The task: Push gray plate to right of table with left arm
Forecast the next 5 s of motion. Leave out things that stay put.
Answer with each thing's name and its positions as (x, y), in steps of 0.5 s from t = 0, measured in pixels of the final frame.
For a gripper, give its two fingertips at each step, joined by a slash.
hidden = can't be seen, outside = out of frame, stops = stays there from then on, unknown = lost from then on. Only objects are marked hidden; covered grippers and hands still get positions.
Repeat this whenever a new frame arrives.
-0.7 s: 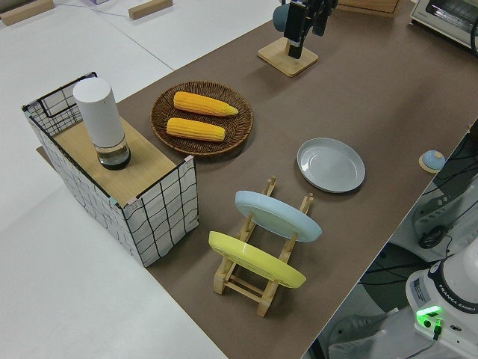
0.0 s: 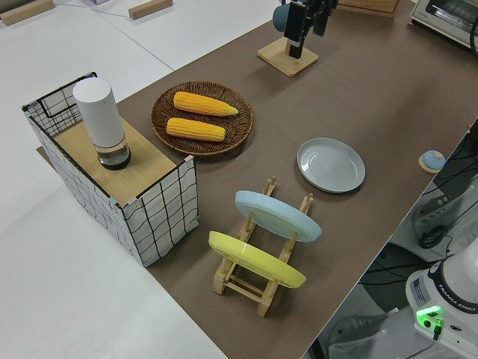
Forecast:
black robot gripper: (294, 57)/(318, 34) (293, 60)/(316, 38) (291, 68)/(314, 45) (288, 104)/(310, 79) (295, 133)/(314, 109) (302, 162)/(320, 139) (305, 181)/(322, 158) (307, 187)/(321, 166) (308, 187)/(319, 170) (310, 184)/(317, 171) (311, 180)/(316, 173)

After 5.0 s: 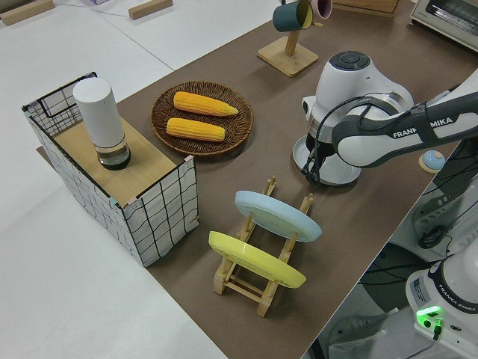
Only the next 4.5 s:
gray plate: (327, 159) (336, 141) (346, 123) (358, 105) (377, 87) (381, 85) (384, 84) stops
black robot gripper: (311, 180)/(316, 173) (325, 162)/(329, 155) (338, 144)/(342, 138) (354, 126)/(358, 120) (376, 105)/(379, 100) (369, 99)/(374, 93) (363, 94)/(368, 86) (317, 90)/(334, 75) (297, 76)/(322, 57) (297, 57)/(326, 40)

